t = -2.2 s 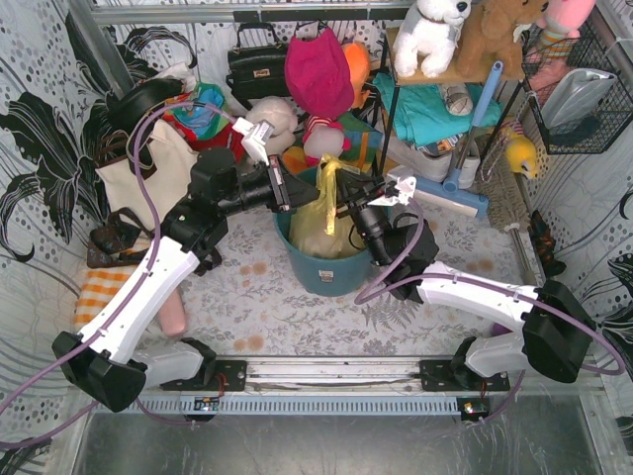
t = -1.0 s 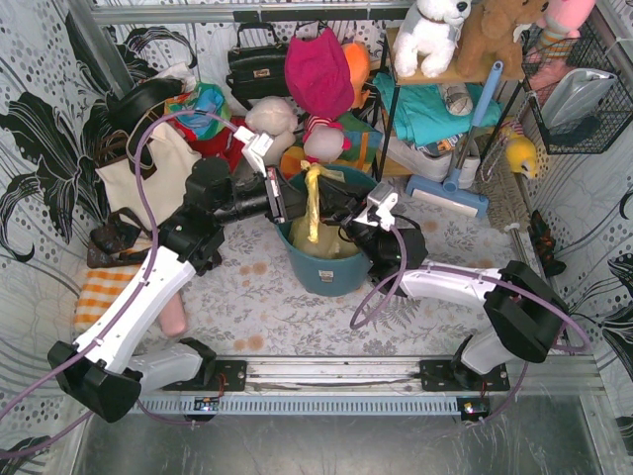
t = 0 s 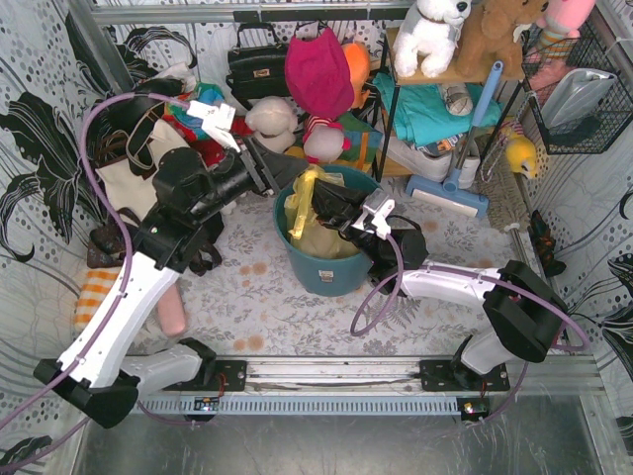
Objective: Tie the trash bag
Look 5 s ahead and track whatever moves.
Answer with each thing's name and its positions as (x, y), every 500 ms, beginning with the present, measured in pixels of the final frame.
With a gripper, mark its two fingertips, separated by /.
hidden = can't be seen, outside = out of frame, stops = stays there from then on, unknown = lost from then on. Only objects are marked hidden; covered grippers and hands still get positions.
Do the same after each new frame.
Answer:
robot's left gripper: (296, 159)/(307, 161) (301, 161)/(307, 163) (308, 164)/(308, 164) (305, 150)/(305, 150) (310, 138)/(310, 138) (313, 139)/(313, 139) (313, 139)/(313, 139) (319, 112)/(319, 112) (315, 137)/(315, 137) (310, 139)/(310, 139) (297, 127)/(312, 128)
robot's right gripper: (302, 173)/(302, 173) (302, 173)/(302, 173) (302, 172)/(302, 172) (320, 198)/(332, 183) (304, 226)/(323, 191) (283, 207)/(295, 188) (297, 188)/(297, 188) (319, 219)/(319, 219) (327, 273)/(327, 273) (327, 299)/(327, 299) (326, 266)/(337, 241)

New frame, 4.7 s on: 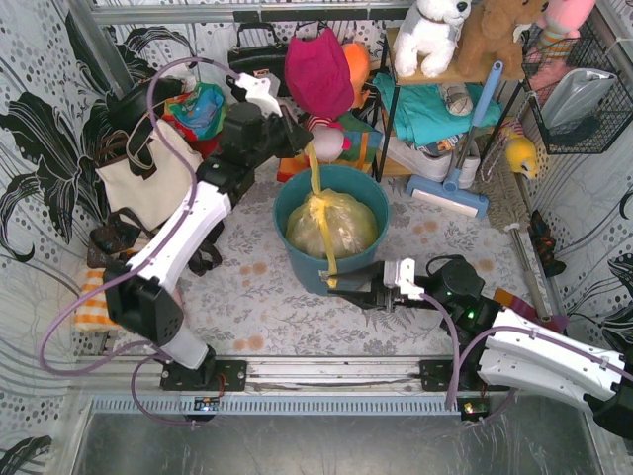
robot's left gripper: (309, 133)/(310, 133) (296, 144)/(312, 144) (307, 170)/(321, 168) (318, 162)/(327, 161) (323, 165)/(332, 164) (324, 168)/(333, 167) (328, 168)/(329, 168) (328, 159)/(328, 159) stops
robot's right gripper: (327, 291)/(328, 279) (331, 243)/(347, 225) (334, 245)/(350, 239) (326, 251)/(340, 247) (320, 252)/(329, 250) (315, 247)/(322, 245) (315, 243)/(315, 243) (313, 245)/(313, 245) (326, 246)/(336, 239) (319, 255)/(326, 253) (317, 252)/(317, 252)

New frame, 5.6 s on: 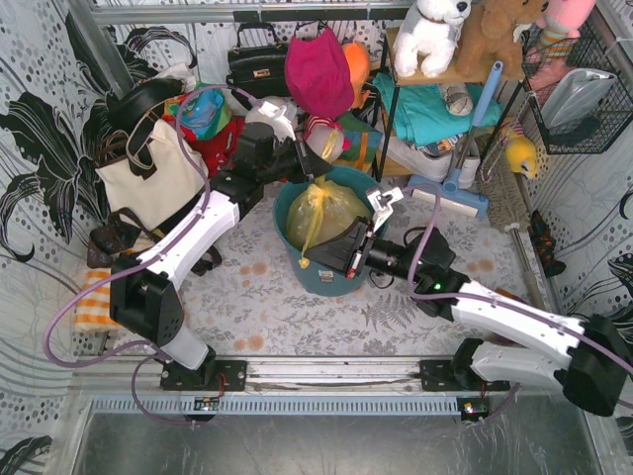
robot's left gripper: (330, 165)/(330, 165) (328, 164)/(328, 164) (328, 168)/(328, 168) (328, 176)/(328, 176) (328, 179)/(328, 179) (326, 177)/(326, 177) (333, 145)/(333, 145) (339, 160)/(339, 160) (340, 158)/(340, 158) (342, 139)/(342, 139) (336, 167)/(336, 167)
robot's right gripper: (304, 253)/(304, 253) (300, 259)/(300, 256) (327, 251)/(344, 223) (332, 277)/(338, 232) (313, 254)/(321, 216) (314, 229)/(314, 229) (318, 238)/(318, 238) (323, 266)/(323, 266) (323, 281)/(323, 281) (314, 271)/(314, 271) (316, 278)/(316, 278)

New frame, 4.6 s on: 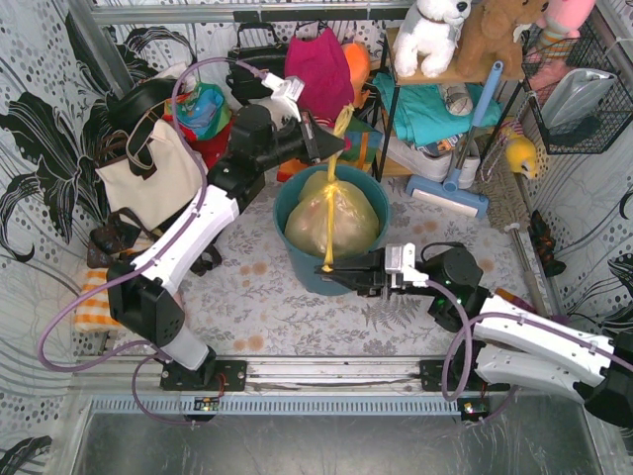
robot's left gripper: (341, 139)/(341, 139) (337, 164)/(337, 164) (354, 152)/(354, 152) (349, 149)/(349, 149) (334, 136)/(350, 146) (290, 113)/(317, 122) (215, 173)/(253, 166) (186, 252)/(219, 238) (180, 246)/(212, 233) (199, 231)/(231, 224) (201, 228)/(232, 223)
robot's right gripper: (314, 273)/(314, 273) (316, 272)/(316, 272) (297, 201)/(297, 201) (303, 192)/(303, 192) (307, 193)/(323, 172) (338, 155)/(371, 128) (412, 166)/(450, 154) (439, 237)/(474, 236) (447, 239)/(481, 243) (440, 229)/(473, 232) (440, 228)/(473, 231)

